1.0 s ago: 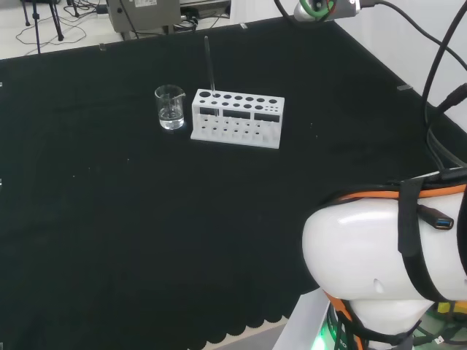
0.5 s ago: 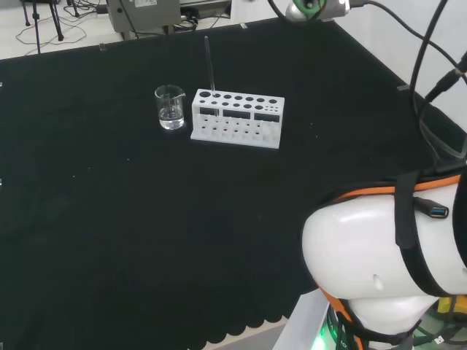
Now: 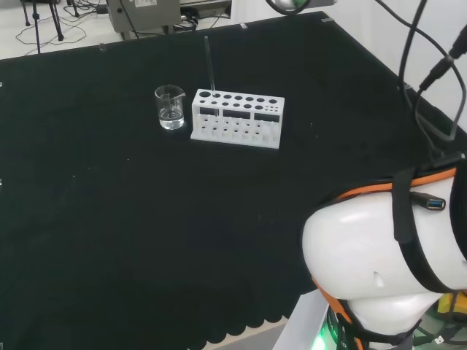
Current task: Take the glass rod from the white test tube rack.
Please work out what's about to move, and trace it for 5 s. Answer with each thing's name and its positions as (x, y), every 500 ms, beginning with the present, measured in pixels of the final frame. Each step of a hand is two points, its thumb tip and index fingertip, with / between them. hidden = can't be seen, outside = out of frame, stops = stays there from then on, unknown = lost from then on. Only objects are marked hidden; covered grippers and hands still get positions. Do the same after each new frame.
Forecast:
white and black robot hand: outside outside outside outside outside outside (209, 20)/(199, 23) (208, 23)/(198, 27) (208, 31)/(198, 34) (210, 39)/(200, 42) (208, 47)/(198, 49)

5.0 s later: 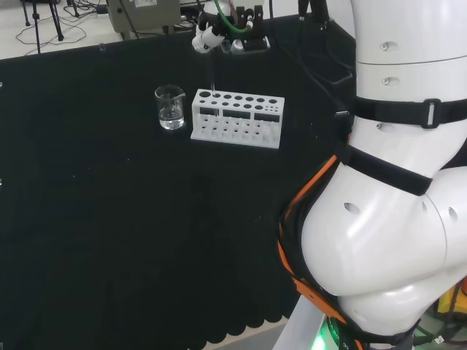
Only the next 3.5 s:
clear glass rod: (212, 80) (212, 80) (212, 80) (212, 80) (213, 70) (209, 51) (205, 36) (202, 24)
white and black robot hand: (208, 47)/(198, 49) (212, 50)/(204, 53) (213, 50)/(206, 53) (212, 49)/(205, 52) (213, 39)/(205, 41) (212, 26)/(204, 28) outside outside

